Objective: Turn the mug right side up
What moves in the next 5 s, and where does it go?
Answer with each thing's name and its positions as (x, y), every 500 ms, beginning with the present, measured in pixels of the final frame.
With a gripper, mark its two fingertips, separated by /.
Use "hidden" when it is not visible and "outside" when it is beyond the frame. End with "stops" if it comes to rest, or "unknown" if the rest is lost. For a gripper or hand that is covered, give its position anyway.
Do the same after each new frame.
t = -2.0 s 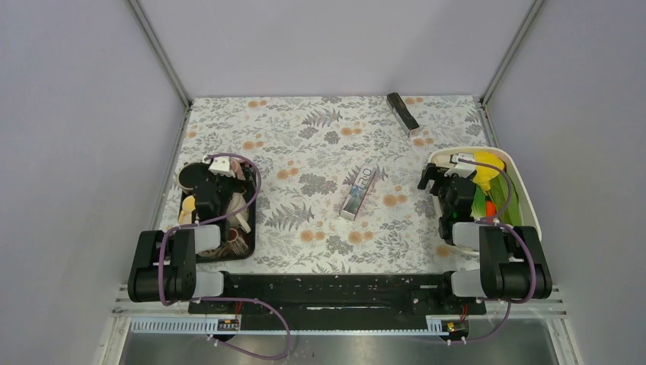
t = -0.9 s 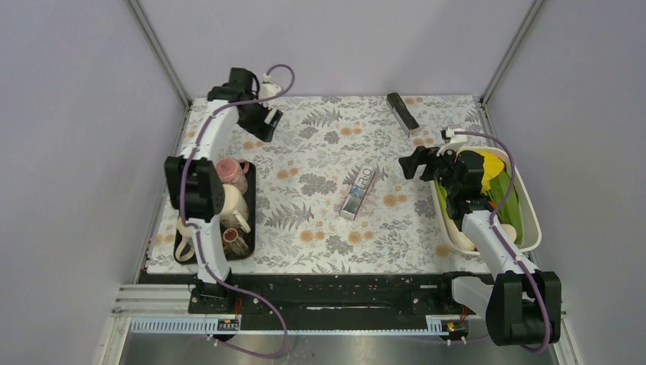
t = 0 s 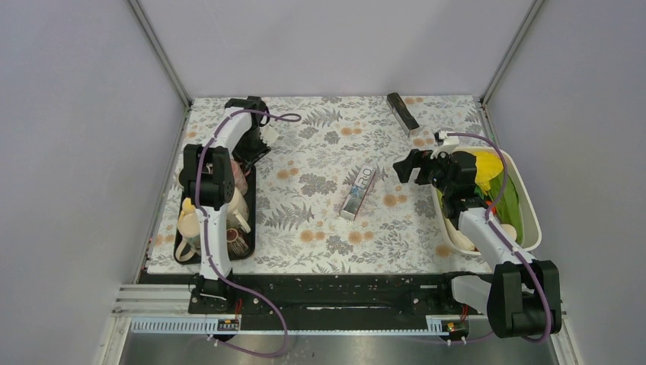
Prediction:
pink patterned mug: (232, 174) (238, 175) (262, 161) (282, 160) (296, 164) hidden (395, 146) (390, 142) (390, 142) (390, 142) hidden
cream mug with green interior: (229, 206) (229, 206) (229, 206) (229, 206) (229, 206) (229, 206) (229, 206) (229, 206) (227, 210) (238, 201) (269, 183)
robot's left gripper: (239, 167)/(244, 172) (246, 164)/(249, 166) (269, 143)/(272, 145) (289, 141)/(292, 142) (285, 132)/(302, 143) (248, 139)/(270, 154) (257, 192)/(263, 214) (251, 203)/(245, 226) (246, 211)/(245, 214) (257, 193)/(257, 198) (277, 165)/(279, 169)
robot's right gripper: (394, 164)/(417, 162) (378, 171)/(400, 164) (313, 173)/(323, 162) (295, 165)/(303, 159) (299, 168)/(300, 168) (379, 132)/(381, 131) (385, 149)/(389, 147) (377, 139)/(401, 128) (371, 145)/(394, 135) (361, 145)/(384, 133) (324, 182)/(338, 168)

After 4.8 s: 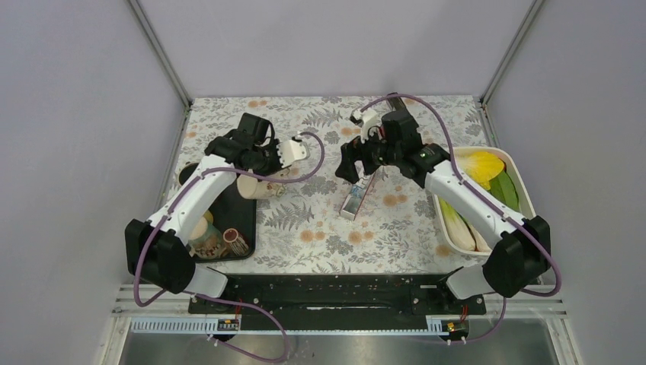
cream mug with green interior: (261, 185) (285, 180) (298, 172) (343, 163) (398, 175) (411, 183) stops
small brown striped mug: (235, 241) (235, 241) (235, 241) (235, 241) (235, 241) (235, 241) hidden (238, 221) (238, 218) stops
robot's left gripper: (273, 168)/(274, 172) (289, 157)/(292, 160) (294, 151)/(297, 154) (273, 130)/(293, 149) (253, 171)/(264, 195) (238, 204)/(247, 229) (230, 226)/(234, 252) (239, 211)/(243, 231) (235, 198)/(248, 219) (226, 207)/(245, 222) (232, 210)/(245, 219)
robot's right gripper: (336, 174)/(354, 158) (308, 176)/(319, 169) (298, 172)/(302, 170) (316, 174)/(318, 173) (399, 176)/(401, 176) (394, 187)/(402, 185) (383, 179)/(410, 175) (379, 178)/(405, 174) stops

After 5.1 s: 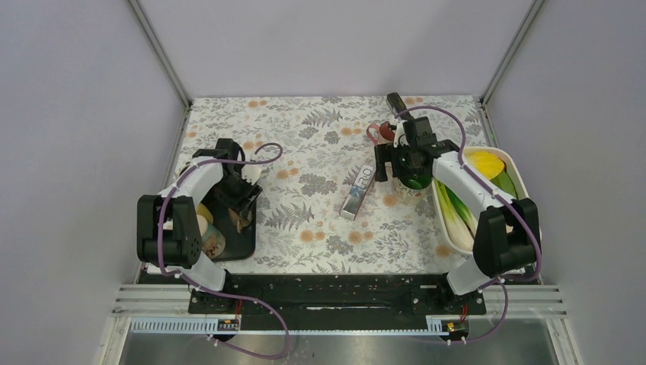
small brown striped mug: (239, 214) (247, 204) (274, 167) (292, 166) (314, 151) (333, 148) (346, 149) stops
tall teal and cream mug: (203, 238) (203, 238) (203, 238) (203, 238) (203, 238) (203, 238) (202, 238) (200, 238) (200, 238) (201, 237) (218, 227)
robot's left gripper: (233, 208)/(246, 218) (238, 195)/(252, 203) (260, 158)/(273, 168) (281, 158)/(292, 172) (258, 148)/(279, 167) (219, 168)/(242, 186) (197, 189)/(221, 205) (174, 212)/(201, 226) (153, 227)/(179, 242) (161, 236)/(175, 244) (192, 225)/(206, 238)
robot's right gripper: (376, 179)/(401, 174) (335, 174)/(355, 166) (291, 171)/(302, 174) (288, 154)/(289, 156) (307, 150)/(307, 150) (330, 139)/(331, 138) (336, 157)/(342, 149) (330, 149)/(348, 129) (330, 150)/(348, 130) stops

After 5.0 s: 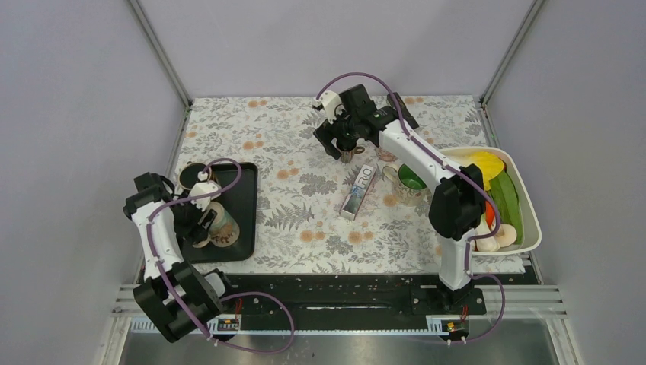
tall teal and cream mug: (219, 226) (224, 207) (230, 195) (234, 189) (235, 188) (238, 183) (251, 148) (260, 139) (289, 149) (322, 169) (330, 171)
robot's left gripper: (192, 225)/(207, 237) (205, 229)/(210, 232) (213, 215)/(217, 217) (215, 206)/(226, 210) (221, 206)/(225, 207) (228, 204)/(232, 204) (243, 173)/(247, 175) (261, 169)/(264, 171) (243, 169)/(265, 184) (192, 189)/(221, 200) (164, 210)/(194, 216)
robot's right gripper: (327, 153)/(344, 133) (329, 158)/(345, 138) (331, 163)/(349, 143) (332, 168)/(350, 149) (331, 168)/(349, 150) (306, 173)/(324, 165) (279, 168)/(292, 168) (272, 153)/(273, 154) (298, 154)/(299, 154) (321, 178)/(323, 177) (329, 184)/(330, 182)

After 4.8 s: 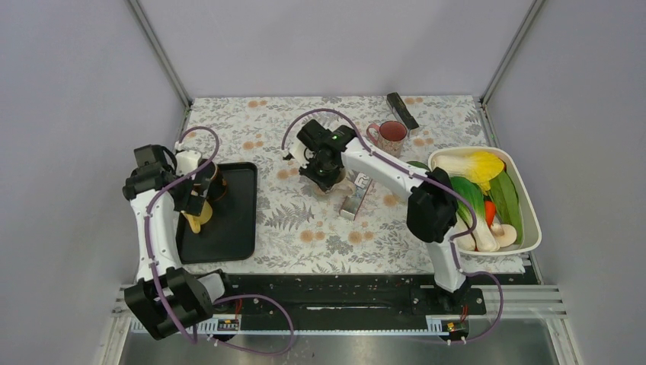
yellow mug: (199, 213) (199, 213) (202, 209) (207, 202) (232, 173) (262, 147) (282, 150) (329, 176) (394, 218) stops
robot's left gripper: (168, 202)/(199, 210) (179, 221)/(199, 224) (195, 224)/(196, 224) (194, 224)/(197, 224) (211, 199)/(214, 200) (254, 167)/(256, 169) (265, 170)/(267, 172) (223, 169)/(249, 188) (187, 177)/(216, 186) (184, 189)/(209, 194) (189, 167)/(216, 172)
robot's right gripper: (325, 189)/(326, 186) (330, 184)/(331, 181) (327, 189)/(334, 172) (327, 187)/(341, 160) (287, 181)/(305, 161) (268, 167)/(276, 157) (278, 161)/(278, 160) (337, 159)/(337, 158) (384, 222)/(385, 222) (375, 226)/(384, 221) (369, 225)/(393, 210)

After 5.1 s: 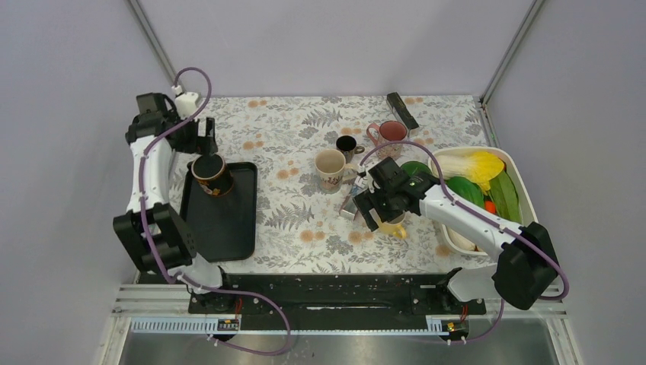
black mug with orange pattern: (213, 174) (213, 174) (218, 186) (223, 196) (224, 198) (232, 188) (235, 179) (236, 172) (250, 143) (266, 133) (268, 129)
robot's left gripper: (189, 145)/(216, 149) (169, 139)/(194, 139) (178, 164)/(202, 168) (168, 177)/(188, 184) (188, 183)/(202, 202) (208, 195)/(214, 204) (217, 197)/(219, 199) (217, 194)/(220, 195) (242, 164)/(246, 166) (262, 157)/(266, 159) (265, 149)/(268, 151)
robot's right gripper: (369, 225)/(393, 210) (368, 226)/(392, 211) (369, 226)/(392, 211) (368, 228)/(391, 213) (367, 227)/(390, 211) (367, 227)/(390, 211) (367, 227)/(390, 211) (366, 218)/(390, 202) (327, 179)/(346, 165) (310, 170)/(325, 161) (306, 167)/(320, 161)

